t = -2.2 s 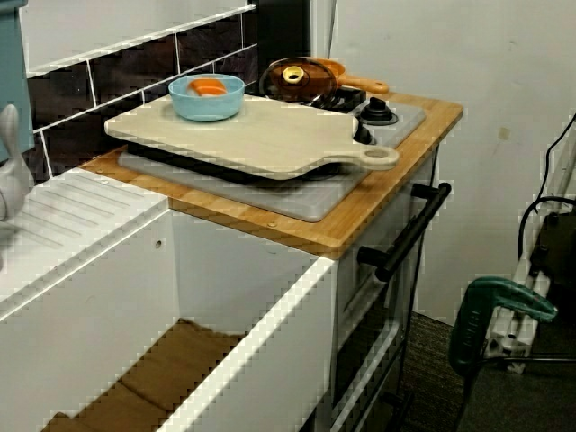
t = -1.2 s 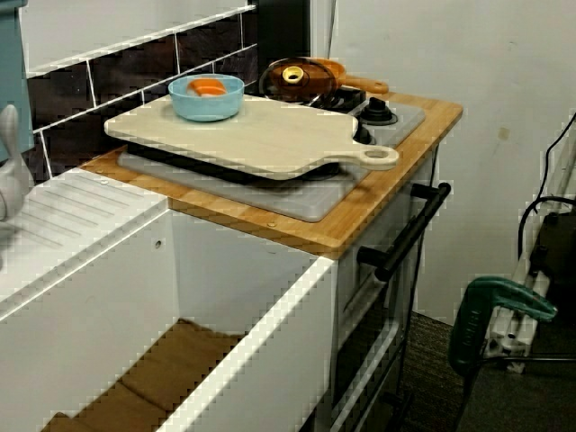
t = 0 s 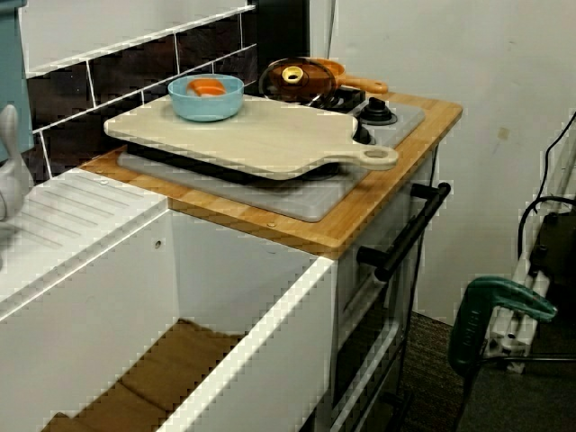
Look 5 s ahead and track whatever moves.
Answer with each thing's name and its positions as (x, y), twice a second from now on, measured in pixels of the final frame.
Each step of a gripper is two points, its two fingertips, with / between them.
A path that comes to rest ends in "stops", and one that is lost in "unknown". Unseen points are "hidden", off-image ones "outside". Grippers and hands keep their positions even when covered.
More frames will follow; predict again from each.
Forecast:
black robot gripper: outside (281, 27)/(310, 12) (281, 37)/(306, 20) (280, 49)/(301, 30) (274, 58)/(296, 38) (269, 67)/(292, 45) (271, 78)/(294, 53) (285, 93)/(305, 63) (290, 101)/(308, 69) (283, 100)/(300, 71) (275, 99)/(292, 73)

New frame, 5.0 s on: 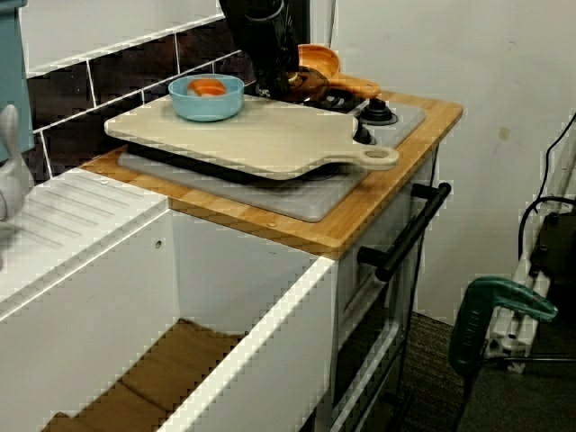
smoky transparent lid with yellow knob: (290, 86) (290, 86) (290, 86) (290, 86) (290, 86) (290, 86) (288, 85) (283, 85) (285, 85) (288, 83) (288, 69)
black robot gripper: (275, 99)/(292, 73) (280, 101)/(296, 75) (284, 99)/(299, 72) (284, 89)/(300, 60) (284, 79)/(301, 49) (278, 90)/(297, 59) (275, 96)/(293, 67) (277, 92)/(289, 73) (279, 90)/(289, 75) (281, 86)/(290, 73) (280, 72)/(289, 59)

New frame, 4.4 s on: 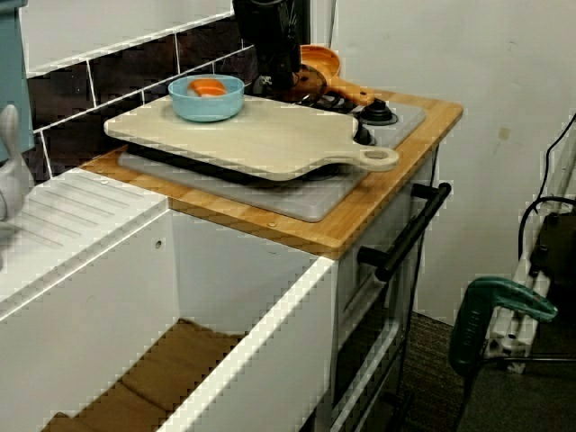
smoky transparent lid with yellow knob: (288, 85) (288, 72) (288, 58) (286, 65) (281, 88) (278, 109) (275, 126) (275, 132) stops
black robot gripper: (282, 89)/(291, 76) (280, 75)/(290, 62) (279, 61)/(288, 48) (277, 68)/(287, 54) (274, 87)/(286, 73) (272, 105)/(285, 89) (269, 118)/(288, 91) (251, 110)/(277, 81) (224, 88)/(256, 63) (254, 82)/(285, 60) (284, 77)/(314, 57)

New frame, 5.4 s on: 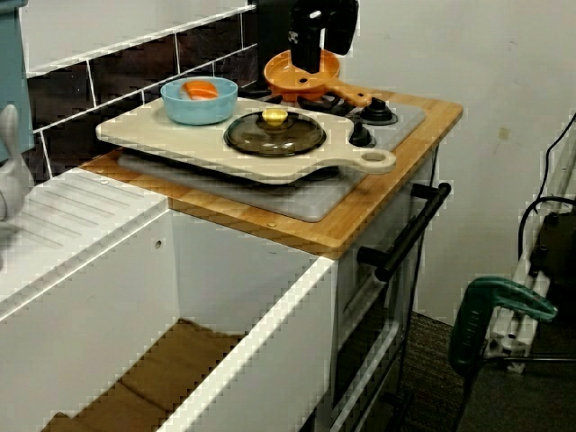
orange frying pan: (311, 77) (311, 77) (311, 77) (311, 77) (311, 77) (310, 76) (310, 76) (307, 73) (301, 68) (303, 61) (305, 53)
black robot gripper: (308, 72)/(337, 54) (314, 80)/(342, 60) (321, 87)/(347, 66) (327, 95)/(352, 72) (335, 104)/(360, 81) (343, 112)/(367, 89) (349, 112)/(368, 94) (352, 108)/(367, 91) (351, 101)/(365, 83) (350, 93)/(367, 78) (348, 86)/(368, 74)

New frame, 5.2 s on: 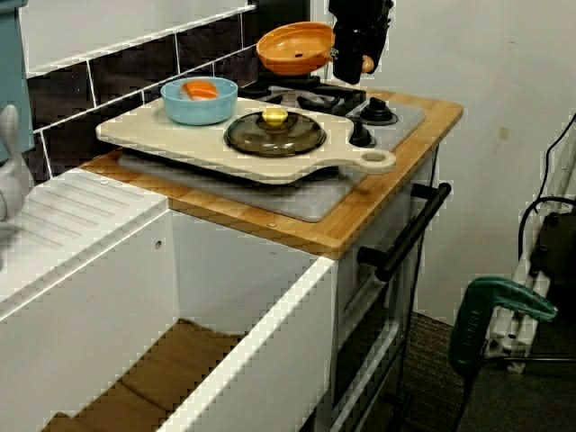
orange frying pan: (305, 50) (309, 38) (310, 31) (307, 29) (305, 27) (301, 22) (293, 6) (292, 4) (292, 3) (293, 1) hidden
black robot gripper: (347, 83)/(369, 72) (346, 73)/(370, 65) (344, 65)/(369, 60) (340, 62)/(365, 58) (336, 59)/(362, 56) (331, 53)/(358, 50) (324, 35)/(350, 32) (323, 31)/(349, 28) (324, 24)/(350, 21) (325, 17)/(352, 13) outside

